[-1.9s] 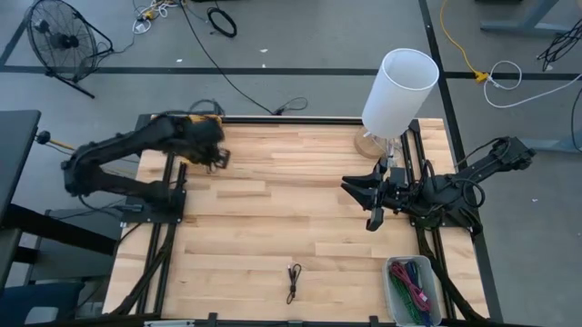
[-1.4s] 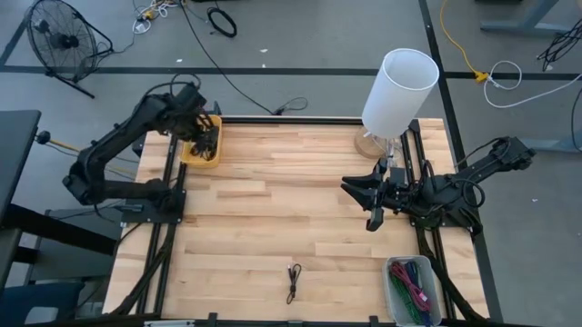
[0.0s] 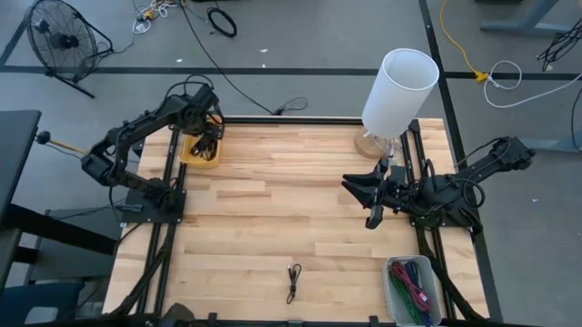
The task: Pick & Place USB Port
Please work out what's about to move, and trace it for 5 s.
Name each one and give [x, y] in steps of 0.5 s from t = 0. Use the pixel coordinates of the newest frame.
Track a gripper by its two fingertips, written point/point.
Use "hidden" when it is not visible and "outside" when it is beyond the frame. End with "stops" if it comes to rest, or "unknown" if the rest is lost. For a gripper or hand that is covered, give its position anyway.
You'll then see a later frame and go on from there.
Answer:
black USB cable: [294, 282] [294, 282] [294, 282] [294, 282] [294, 282] [294, 282] [294, 282] [294, 282] [295, 280] [284, 260] [235, 199]
robot's left gripper: [197, 132]/[206, 134] [196, 140]/[207, 143] [221, 159]/[230, 162] [250, 194]/[258, 198] [262, 231]/[271, 232] [275, 272]/[285, 273] [284, 282]/[294, 283] [291, 286]/[301, 288] [296, 285]/[296, 285] [285, 265]/[286, 265] [235, 194]/[235, 194]

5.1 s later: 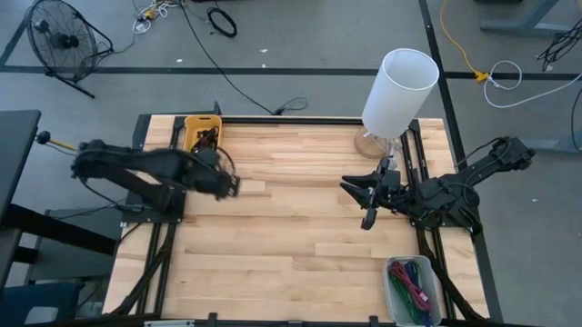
black USB cable: [225, 187] [196, 164] [195, 154] [195, 149] stops
robot's left gripper: [224, 184]/[225, 184] [192, 164]/[193, 164] [189, 155]/[190, 155] [188, 144]/[189, 144] [190, 144]/[193, 144] [194, 142]/[202, 143] [211, 132]/[214, 137] [217, 152]/[218, 158] [238, 173]/[238, 178] [236, 186]/[238, 191] [236, 188]/[238, 195]
robot's right gripper: [340, 184]/[342, 178] [340, 185]/[341, 180] [343, 177]/[345, 172] [345, 171]/[348, 167] [346, 170]/[349, 166] [346, 171]/[349, 167] [343, 173]/[345, 169] [330, 159]/[332, 156] [337, 172]/[339, 170] [348, 180]/[350, 179] [348, 181]/[350, 179]

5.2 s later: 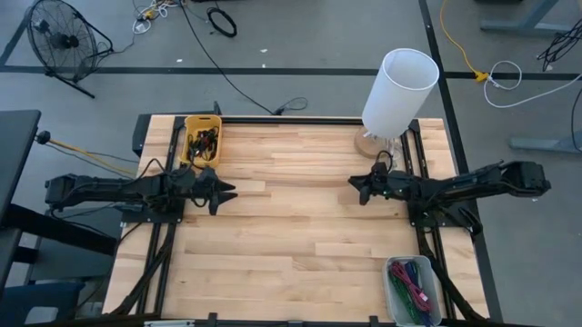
robot's left gripper: [236, 188]/[238, 195] [233, 180]/[233, 187] [228, 177]/[227, 184] [228, 189]/[225, 197] [228, 193]/[225, 201] stops
robot's right gripper: [348, 180]/[350, 178] [365, 161]/[365, 159] [395, 150]/[393, 148] [388, 153]/[387, 149] [365, 177]/[365, 173] stops

